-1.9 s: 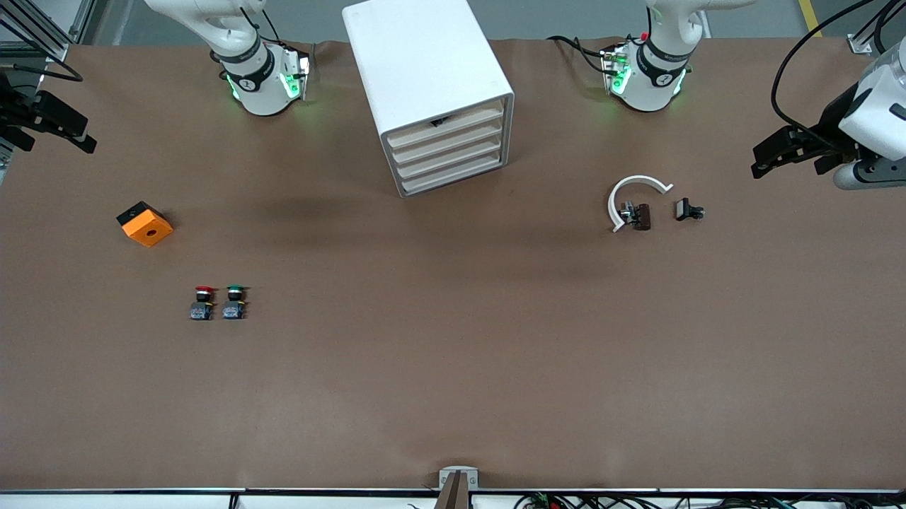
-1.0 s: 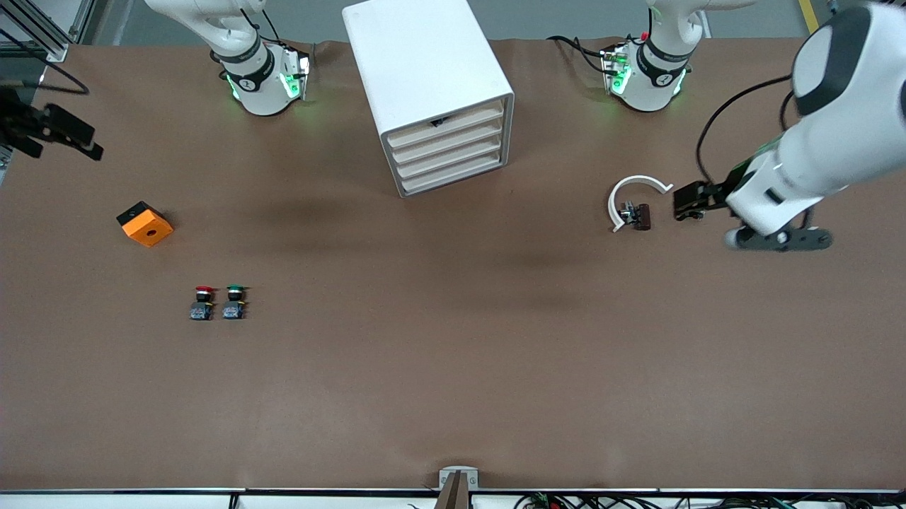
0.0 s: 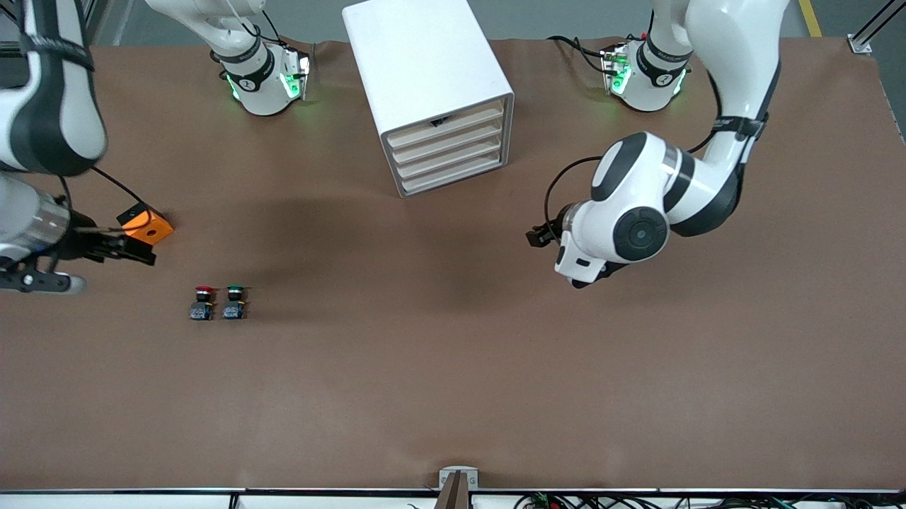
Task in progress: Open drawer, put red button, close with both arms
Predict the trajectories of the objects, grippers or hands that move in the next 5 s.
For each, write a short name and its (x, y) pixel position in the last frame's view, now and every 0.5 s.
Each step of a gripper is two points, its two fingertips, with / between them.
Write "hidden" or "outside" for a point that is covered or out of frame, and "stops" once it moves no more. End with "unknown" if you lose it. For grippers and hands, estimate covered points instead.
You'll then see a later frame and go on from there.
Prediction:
red push button: (202, 303) (202, 303) (202, 303) (202, 303) (202, 303) (200, 300) (175, 290) (162, 254) (212, 224) (298, 202) (385, 173)
white drawer: (436, 113) (436, 113) (436, 113) (436, 113) (436, 113) (436, 113) (436, 113) (441, 125) (450, 146) (456, 161) (456, 161)
robot's left gripper: (536, 230)/(574, 211) (509, 229)/(534, 197) (491, 222)/(499, 187) (471, 198)/(474, 168) (458, 176)/(455, 154) (454, 154)/(452, 141) (448, 137)/(447, 134) (454, 148)/(454, 145) (464, 168)/(464, 165) (475, 194)/(474, 185) (485, 229)/(483, 200)
robot's right gripper: (102, 256)/(149, 259) (145, 293)/(185, 297) (157, 308)/(194, 312) (170, 308)/(206, 312) (179, 307)/(212, 310) (192, 306)/(207, 308) (169, 299)/(185, 301) (135, 254)/(153, 258) (211, 227)/(229, 236) (294, 207)/(310, 218) (376, 178)/(389, 191)

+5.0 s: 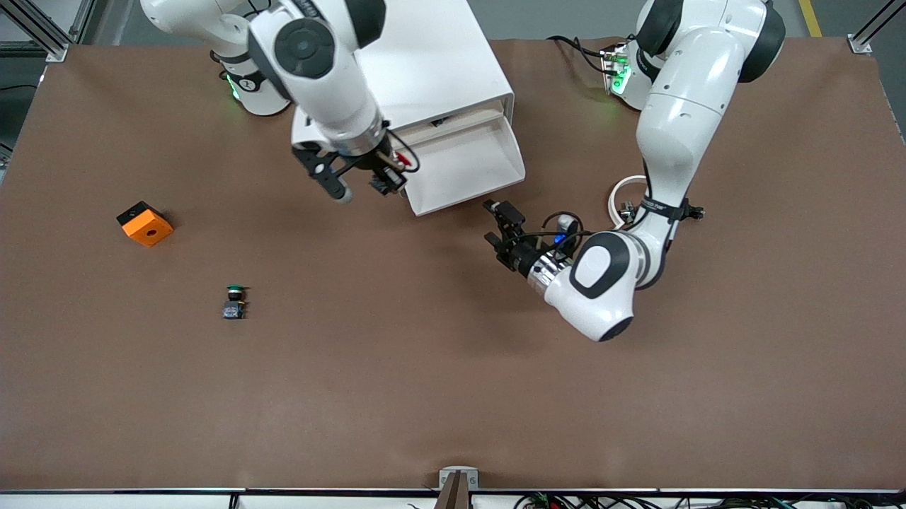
red push button: (392, 171) (439, 159) (456, 165) stops
robot's left gripper: (486, 232)/(485, 203) (530, 282)/(532, 244) (562, 308)/(571, 265) (582, 312)/(602, 273) (571, 294)/(606, 269) (585, 291)/(624, 272) (549, 294)/(590, 279) (520, 295)/(562, 285) (493, 273)/(533, 267) (485, 232)/(523, 228) (467, 217)/(504, 212)
robot's right gripper: (382, 176)/(395, 189) (432, 161)/(442, 174) (445, 166)/(454, 178) (450, 164)/(463, 182) (436, 158)/(462, 187) (349, 191)/(386, 215) (213, 209)/(262, 219) (105, 217)/(157, 218) (89, 213)/(142, 215) (61, 203)/(115, 204) (26, 191)/(83, 195)

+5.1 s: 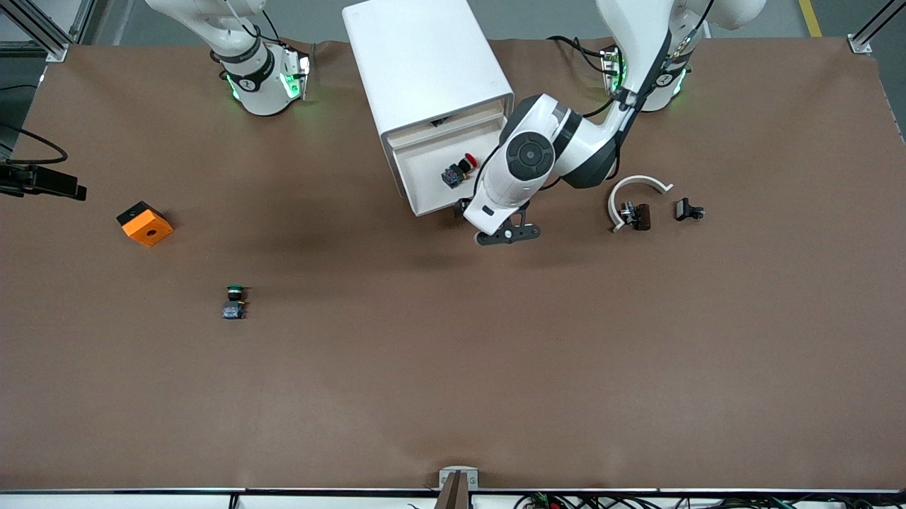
white drawer: (456, 161) (451, 149) (440, 123) (436, 113) stops
robot's left gripper: (465, 216)/(503, 211) (452, 198)/(490, 193) (435, 168)/(471, 163) (431, 160)/(468, 154) (450, 212)/(488, 202) (531, 263)/(572, 250) (616, 281)/(662, 273) (695, 258)/(748, 252) (747, 244)/(801, 233) (778, 228)/(837, 227) (787, 201)/(849, 202)
robot's right gripper: (25, 190)/(83, 194) (17, 179)/(75, 182) (21, 162)/(79, 164) (16, 152)/(76, 153) stops

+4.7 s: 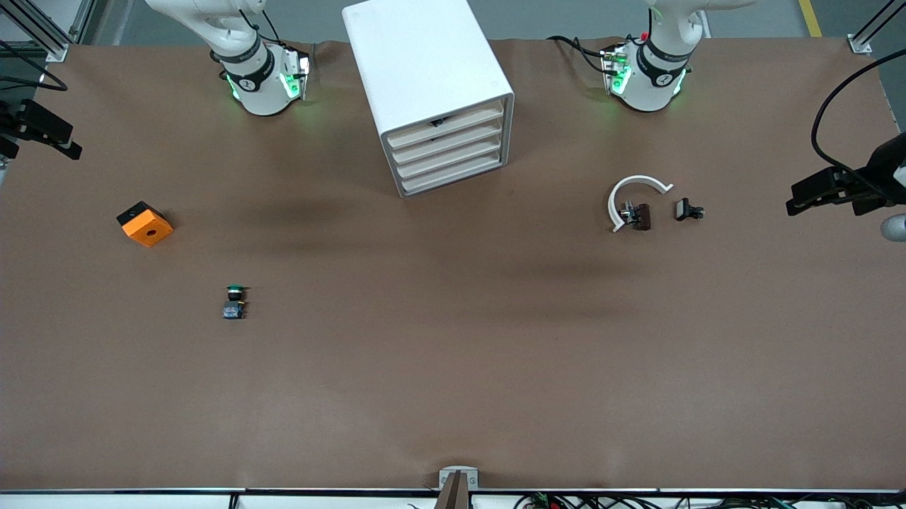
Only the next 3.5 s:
robot's left gripper: (790, 211)/(851, 210) (777, 194)/(839, 196) (768, 178)/(830, 180) (754, 158)/(814, 161) (747, 159)/(807, 160) (753, 161)/(813, 160) (758, 167)/(819, 165) (757, 171)/(817, 169)

